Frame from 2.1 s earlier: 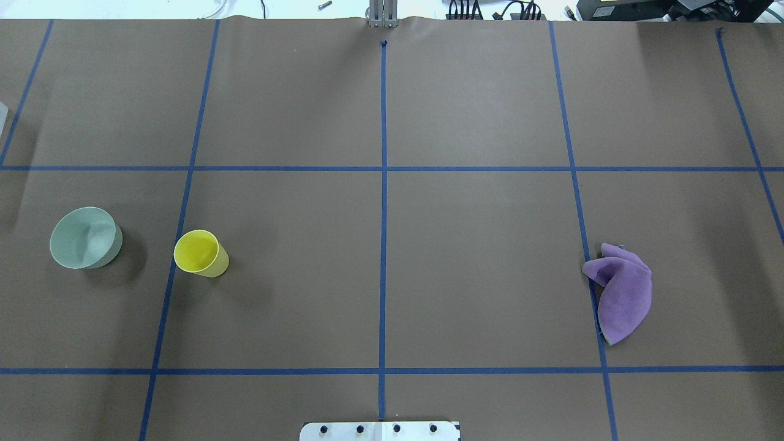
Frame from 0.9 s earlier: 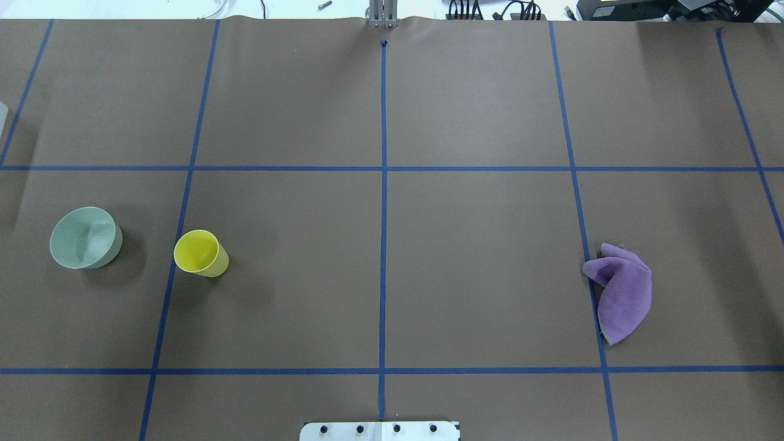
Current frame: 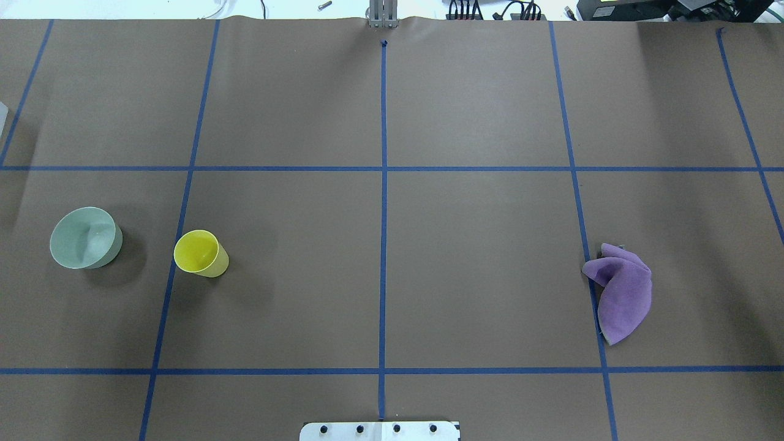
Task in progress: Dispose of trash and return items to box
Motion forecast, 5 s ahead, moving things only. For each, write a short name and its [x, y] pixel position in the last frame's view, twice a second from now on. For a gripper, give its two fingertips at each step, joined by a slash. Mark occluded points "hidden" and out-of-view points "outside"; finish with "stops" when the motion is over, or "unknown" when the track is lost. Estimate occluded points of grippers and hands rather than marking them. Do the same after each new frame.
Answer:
pale green bowl: [86, 238] [86, 238] [86, 238] [86, 238] [94, 240] [71, 205] [32, 175] hidden hidden hidden hidden
left gripper: outside [16, 204]/[14, 213] [77, 208]/[74, 217] [92, 225]/[88, 233] [87, 228]/[83, 235] [52, 203]/[49, 210] [7, 176]/[5, 185] outside outside outside outside

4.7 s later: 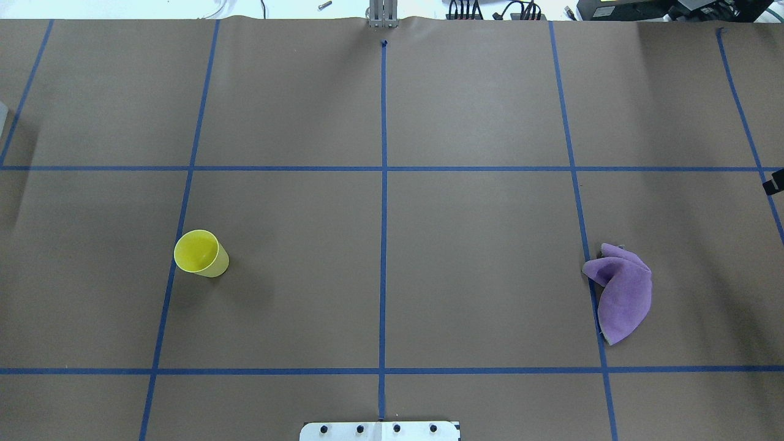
yellow cup: [201, 252] [201, 252] [201, 252] [201, 252] [201, 252] [201, 252] [201, 252] [199, 249] [144, 197] [98, 156] hidden
left gripper: outside outside outside outside [130, 181]/[125, 190] [169, 216]/[164, 224] [193, 240]/[188, 248] [192, 242]/[187, 249] [134, 193]/[129, 201] [86, 153]/[82, 162] outside

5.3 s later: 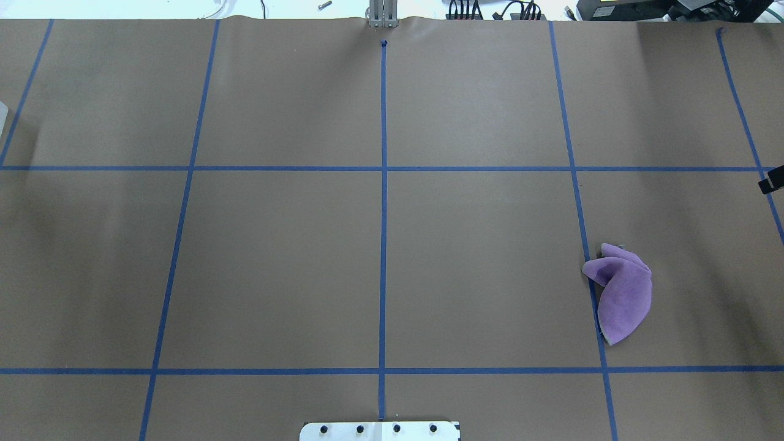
purple cloth: [621, 289] [621, 289] [621, 289] [621, 289] [621, 289] [621, 289] [621, 289] [621, 289] [621, 290] [647, 260] [755, 205]
right gripper: [760, 183]/[764, 192] [756, 183]/[760, 192] [754, 182]/[758, 192] [747, 180]/[751, 190] [740, 177]/[744, 187] [678, 190]/[681, 204] [614, 213]/[617, 229] [607, 235]/[611, 249] [619, 251]/[623, 262] [660, 222]/[666, 237] outside

